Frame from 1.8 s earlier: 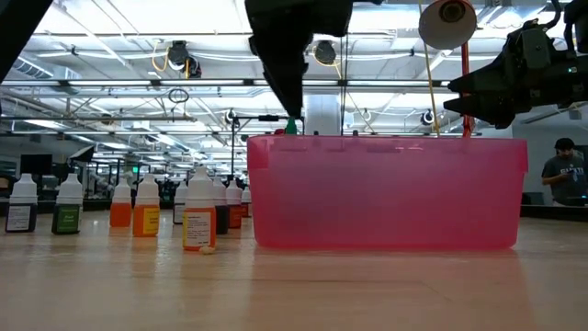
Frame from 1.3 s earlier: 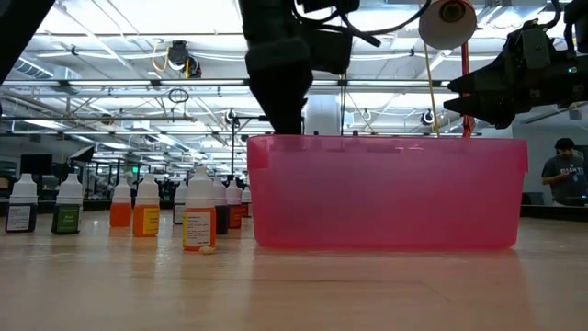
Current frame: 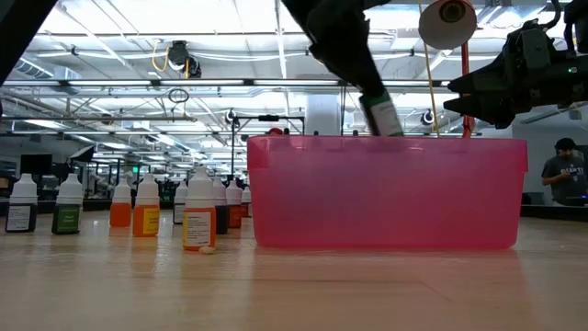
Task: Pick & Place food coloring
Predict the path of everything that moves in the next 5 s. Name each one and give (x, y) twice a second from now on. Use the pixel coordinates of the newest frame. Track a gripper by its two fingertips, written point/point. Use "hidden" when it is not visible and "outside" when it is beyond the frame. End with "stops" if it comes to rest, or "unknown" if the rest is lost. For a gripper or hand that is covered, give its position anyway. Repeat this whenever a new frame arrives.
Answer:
pink plastic bin: (388, 192) (388, 192) (395, 192) (410, 192) stops
green-capped food coloring bottle: (379, 109) hidden hidden hidden (401, 160) stops
red bottle with white label: (246, 202) (246, 202) (246, 202) (246, 202) (246, 202) (246, 202) (246, 202) (246, 202) (246, 202) (246, 202) (253, 166)
robot's left gripper: (383, 95)/(386, 94) (389, 143)/(392, 144) (403, 151)/(410, 154) (389, 135)/(397, 139) (276, 83)/(280, 81) (247, 149)/(254, 150) (244, 193)/(251, 193) (249, 195)/(256, 195) (244, 202)/(252, 204) stops

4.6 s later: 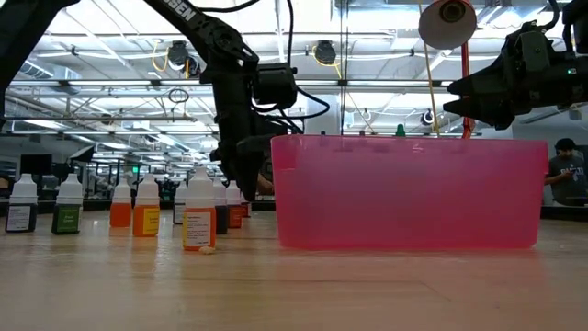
pink plastic bin: (410, 192) (410, 192) (410, 192) (410, 192) (410, 192) (404, 192) (397, 192) stops
red bottle with white label: (246, 202) (255, 157) (264, 112) (322, 110) hidden hidden hidden hidden hidden hidden hidden
robot's left gripper: (247, 202)/(252, 203) (248, 199)/(250, 199) (275, 111)/(276, 109) (339, 94)/(341, 90) (337, 166)/(340, 164) (332, 185)/(334, 184) (314, 192)/(316, 191) (312, 192)/(315, 192) (314, 191)/(319, 190) (317, 190)/(324, 188) (301, 151)/(310, 144)

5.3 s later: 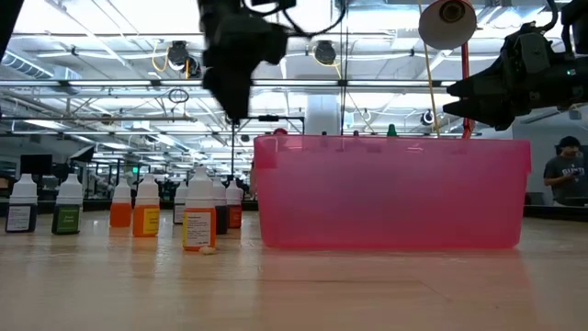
pink plastic bin: (392, 192) (392, 192) (392, 192) (392, 192) (392, 192) (392, 192) (394, 192) (400, 193) (407, 193) stops
green-capped food coloring bottle: (392, 160) (392, 160) (392, 160) (392, 160) (392, 160) (392, 160) (394, 160) (400, 160) (406, 160) stops
robot's left gripper: (240, 128)/(247, 122) (242, 157)/(246, 153) (216, 149)/(220, 151) (198, 173)/(212, 173) (192, 204)/(206, 204) (199, 201)/(211, 202) (228, 194)/(242, 192) (287, 162)/(303, 151) (281, 168)/(292, 153) (178, 157)/(191, 153) (199, 187)/(210, 183)
robot's right gripper: (451, 95)/(449, 108) (451, 95)/(449, 108) (451, 95)/(449, 108) (451, 95)/(449, 108) (451, 95)/(449, 108) (451, 93)/(448, 106) (451, 62)/(447, 85) (452, 54)/(448, 76) (450, 65)/(447, 81) (447, 76)/(453, 87) (447, 75)/(453, 86)

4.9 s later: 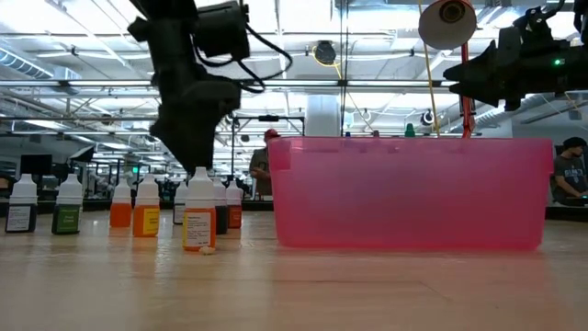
pink plastic bin: (411, 193) (411, 193) (411, 193) (411, 193) (411, 193) (410, 193) (400, 192) (391, 191) stops
green-capped food coloring bottle: (410, 160) (410, 160) (410, 160) (410, 160) (410, 160) (409, 160) (402, 160) (395, 160) stops
robot's left gripper: (199, 179)/(212, 175) (193, 214)/(200, 218) (202, 214)/(206, 217) (214, 189)/(215, 190) (284, 123)/(285, 122) (297, 184)/(297, 184) (300, 219)/(300, 220) (296, 212)/(298, 215) (263, 157)/(264, 153) (237, 192)/(231, 195) (235, 216)/(229, 219)

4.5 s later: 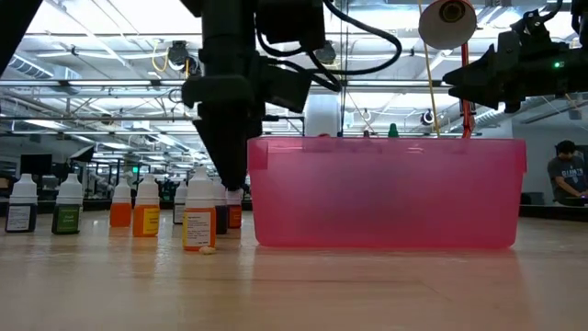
red-orange food coloring bottle: (233, 204) (233, 204) (233, 204) (251, 160) (274, 104) (300, 78) hidden hidden hidden hidden hidden
robot's left gripper: (237, 190)/(231, 193) (235, 214)/(229, 216) (236, 219)/(229, 224) (226, 210)/(223, 211) (263, 128)/(261, 126) (333, 127)/(331, 126) (375, 178)/(374, 179) (361, 206)/(361, 208) (365, 208)/(367, 210) (346, 175)/(345, 178) (218, 132)/(210, 132)

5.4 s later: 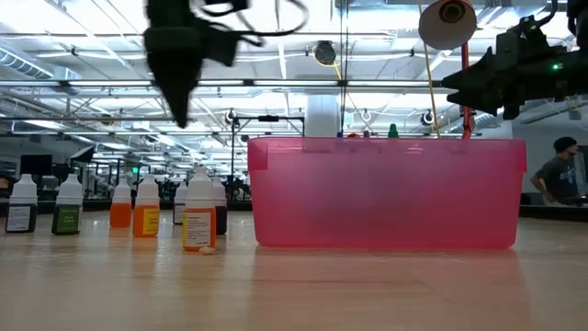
pink plastic bin: (387, 192) (387, 192) (387, 192) (387, 192) (387, 192) (387, 192) (387, 192) (387, 192) (382, 192) (364, 193) (364, 193)
dark food coloring bottle: hidden hidden hidden hidden hidden hidden (212, 122) (232, 102) hidden hidden hidden
robot's left gripper: (184, 132)/(183, 130) (146, 164)/(153, 160) (158, 183)/(163, 182) (144, 213)/(146, 217) (122, 211)/(124, 216) (123, 212)/(124, 215) (173, 181)/(173, 182) (260, 121)/(260, 120) (282, 186)/(280, 187) (279, 216)/(277, 216) (261, 172)/(258, 170)

